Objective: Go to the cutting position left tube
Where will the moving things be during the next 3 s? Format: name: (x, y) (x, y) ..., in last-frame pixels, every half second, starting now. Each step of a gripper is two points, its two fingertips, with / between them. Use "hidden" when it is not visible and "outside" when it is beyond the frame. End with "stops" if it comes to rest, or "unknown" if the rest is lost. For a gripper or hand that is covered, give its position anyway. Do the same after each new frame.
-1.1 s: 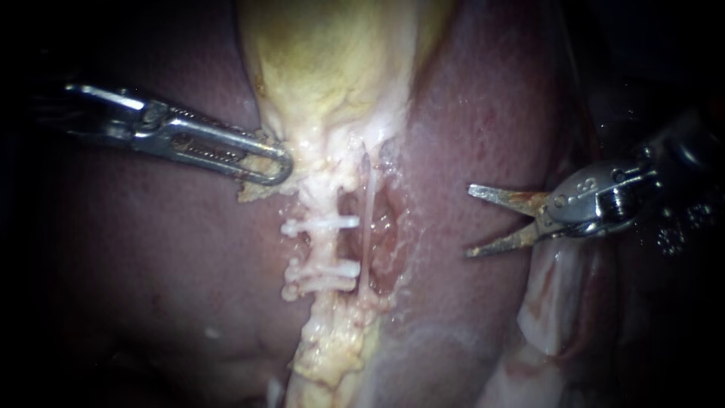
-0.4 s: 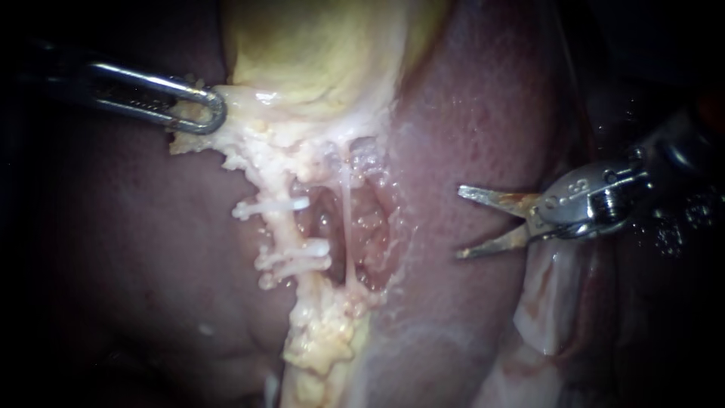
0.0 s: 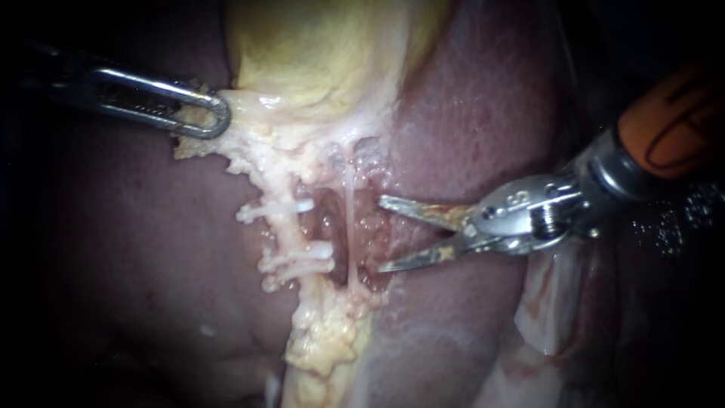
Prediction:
white duct with clips: (289, 227) (289, 227) (289, 227) (289, 227) (281, 227) (274, 228) (271, 229)
right gripper: (381, 199)/(377, 269) (341, 203)/(338, 263) (324, 210)/(328, 269) (294, 223)/(288, 278) (242, 224)/(241, 280) (210, 219)/(209, 274) (202, 214)/(197, 269)

